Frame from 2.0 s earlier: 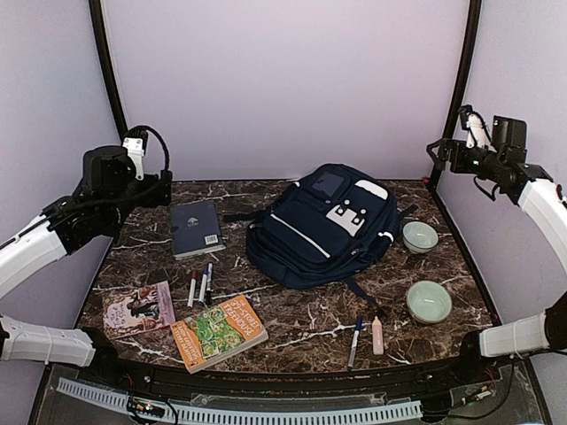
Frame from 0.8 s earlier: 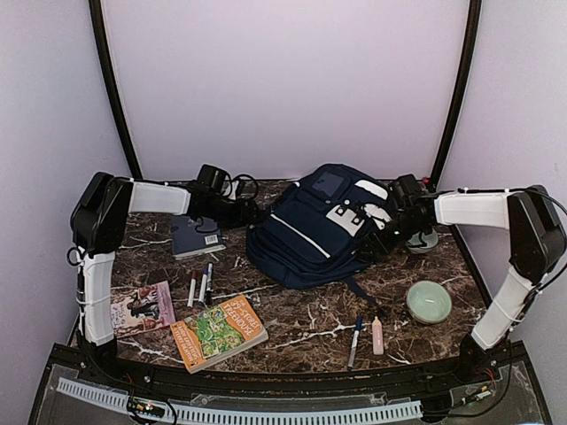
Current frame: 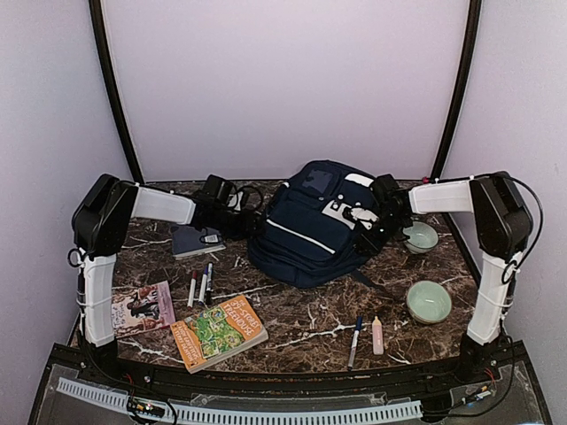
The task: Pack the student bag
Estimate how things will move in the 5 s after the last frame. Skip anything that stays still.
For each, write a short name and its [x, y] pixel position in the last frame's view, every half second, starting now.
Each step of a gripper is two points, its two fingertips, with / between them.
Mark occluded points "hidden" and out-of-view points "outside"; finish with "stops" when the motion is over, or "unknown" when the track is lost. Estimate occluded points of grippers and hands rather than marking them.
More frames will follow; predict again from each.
navy backpack: [314, 225] [306, 225] [297, 227] stops
orange Treehouse book: [219, 332] [219, 332] [219, 332] [219, 332] [219, 332] [219, 332] [220, 331] [225, 329] [244, 332] [244, 332] [251, 334]
robot's left gripper: [257, 236]/[265, 233] [262, 266]/[270, 264] [269, 279]/[281, 279] [216, 284]/[241, 287] [180, 303]/[214, 305] [179, 313]/[209, 312] [184, 318]/[212, 317] [198, 324]/[221, 322] [213, 326]/[233, 325] [216, 327]/[235, 325] [225, 337]/[237, 333]
robot's right gripper: [358, 252]/[367, 243] [349, 233]/[358, 224] [343, 222]/[353, 214] [345, 221]/[357, 206] [273, 299]/[270, 275] [257, 343]/[249, 319] [260, 341]/[254, 322] [275, 300]/[274, 286] [312, 284]/[314, 268] [281, 317]/[280, 307] [282, 331]/[282, 325]

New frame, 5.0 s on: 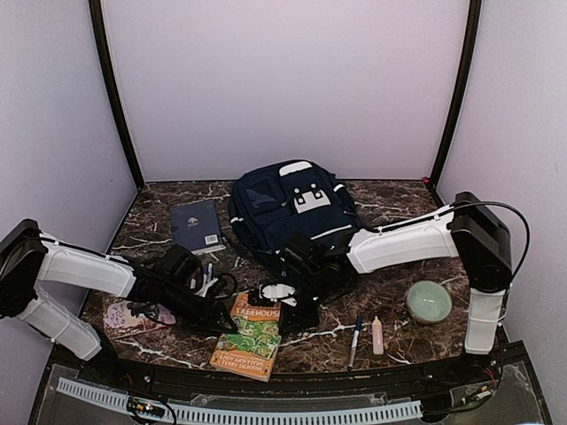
orange Treehouse book: [250, 335] [263, 330] [263, 330] [264, 330] [264, 330] [264, 329] [263, 329] [261, 326] [255, 319] [256, 306] [282, 242]
robot's left gripper: [224, 334]/[236, 331] [232, 341]/[244, 336] [233, 341]/[242, 337] [234, 341]/[243, 336] [230, 338]/[244, 331] [232, 338]/[247, 326] [238, 339]/[251, 328] [232, 315]/[247, 305] [238, 305]/[246, 299] [241, 289]/[245, 286] [272, 219]/[278, 218]
robot's right gripper: [282, 332]/[281, 327] [295, 306]/[296, 300] [290, 309]/[294, 301] [283, 312]/[289, 309] [282, 311]/[284, 311] [283, 312]/[284, 312] [283, 312]/[284, 312] [283, 312]/[284, 312] [283, 311]/[284, 311] [292, 306]/[297, 304] [329, 224]/[333, 217]

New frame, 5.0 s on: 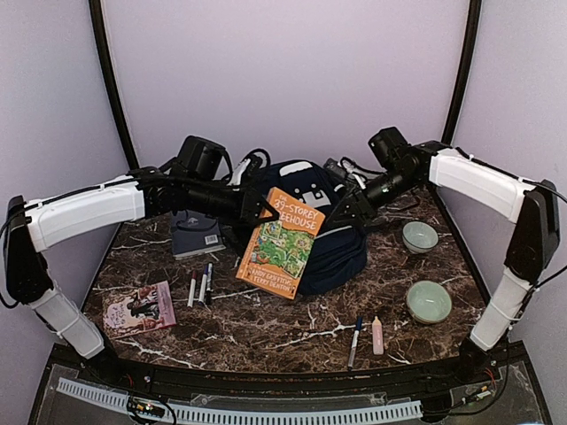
orange Treehouse book: [281, 243] [303, 237] [312, 242] [303, 248] [300, 250] [305, 240] [310, 243] [317, 212] [322, 192] [324, 190] [327, 193]
robot's left gripper: [272, 219]/[278, 218] [293, 215]/[297, 213] [304, 217]/[307, 216] [303, 222]/[305, 222] [298, 223]/[305, 223] [302, 225]/[307, 226] [308, 232]/[311, 232] [309, 205]/[312, 203] [312, 183]/[314, 180] stops
robot's right gripper: [329, 224]/[333, 217] [356, 201]/[362, 195] [338, 205]/[339, 196] [336, 228]/[331, 226] [336, 233]/[334, 233] [337, 219]/[336, 218] [336, 204]/[335, 200] [355, 167]/[358, 167] [335, 190]/[337, 195] [334, 182]/[332, 186] [337, 184]/[336, 185]

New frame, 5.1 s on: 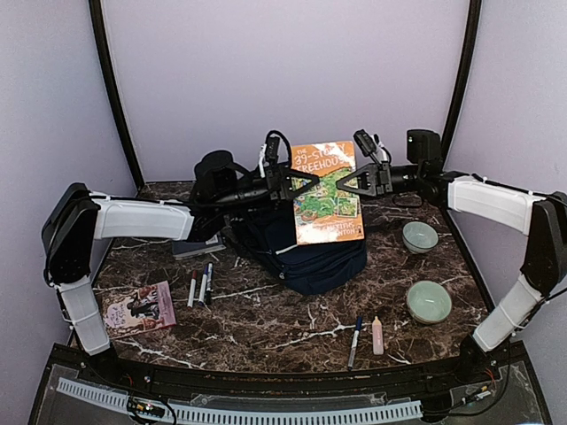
navy backpack: [299, 226] [299, 226] [299, 226] [299, 226] [299, 226] [298, 226] [297, 224] [295, 218] [294, 215] [292, 217] [291, 220]
orange Treehouse book: [327, 193] [385, 184] [407, 187] [406, 187] [404, 188] [403, 190] [405, 182] [387, 208] [364, 237] [339, 255] [317, 252]
robot's left gripper: [313, 186]/[317, 180] [315, 210]/[327, 213] [333, 254]/[343, 260] [336, 250]/[347, 257] [337, 257]/[344, 262] [334, 257]/[342, 264] [330, 244]/[331, 246] [318, 186]/[320, 188] [318, 183]/[320, 184] [319, 194]/[321, 196] [312, 192]/[314, 193]
robot's right gripper: [338, 185]/[337, 186] [394, 179]/[396, 179] [415, 180]/[418, 180] [414, 180]/[417, 180] [412, 181]/[415, 181] [411, 186]/[414, 187] [415, 170]/[418, 170] [409, 187]/[411, 188] [375, 239]/[376, 242] [344, 243]/[345, 246] [321, 240]/[323, 243]

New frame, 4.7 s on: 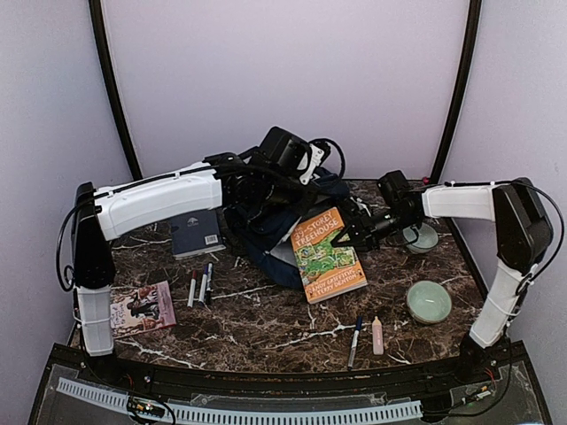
orange Treehouse book: [328, 255] [307, 250] [297, 231] [299, 230] [303, 237] [304, 241] [304, 241] [305, 240] [305, 231] [304, 224] [302, 219]
robot's left gripper: [313, 192]/[315, 194] [312, 194]/[314, 195] [316, 200]/[318, 202] [313, 207]/[315, 209] [309, 205]/[312, 207] [309, 204]/[311, 206] [308, 205]/[310, 206] stops
robot's right gripper: [333, 244]/[335, 248] [313, 243]/[316, 246] [303, 228]/[305, 231] [305, 228]/[314, 236] [316, 235]/[331, 243] [324, 266]/[331, 264] [316, 270]/[323, 260] [308, 280]/[316, 264] [315, 270]/[323, 255] [324, 246]/[334, 232] [324, 262]/[332, 246]

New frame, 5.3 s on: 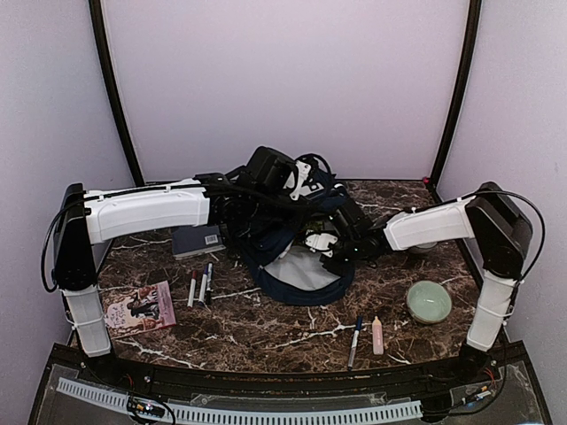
navy backpack: [292, 229] [292, 227] [292, 229] [294, 235] [294, 237] [294, 237] [294, 237] [294, 237] [295, 237] [302, 234] [312, 229]
dark blue notebook: [196, 228] [196, 228] [196, 228] [196, 228] [196, 228] [196, 228] [196, 228] [196, 228] [197, 228] [203, 228] [209, 228]
robot's left gripper: [309, 210]/[311, 211] [305, 207]/[308, 208] [307, 214]/[309, 215] [315, 234]/[317, 234] [315, 264]/[324, 267] [282, 246]/[301, 254] [192, 215]/[214, 211] [171, 235]/[191, 225] [175, 245]/[190, 235] [188, 246]/[199, 239] [190, 250]/[204, 242]
robot's right gripper: [323, 259]/[323, 259] [318, 235]/[319, 235] [326, 249]/[326, 247] [340, 283]/[342, 272] [351, 288]/[351, 278] [323, 254]/[324, 246] [274, 236]/[279, 229] [226, 236]/[240, 230] [217, 241]/[232, 239] [237, 231]/[254, 227] [249, 227]/[265, 222]

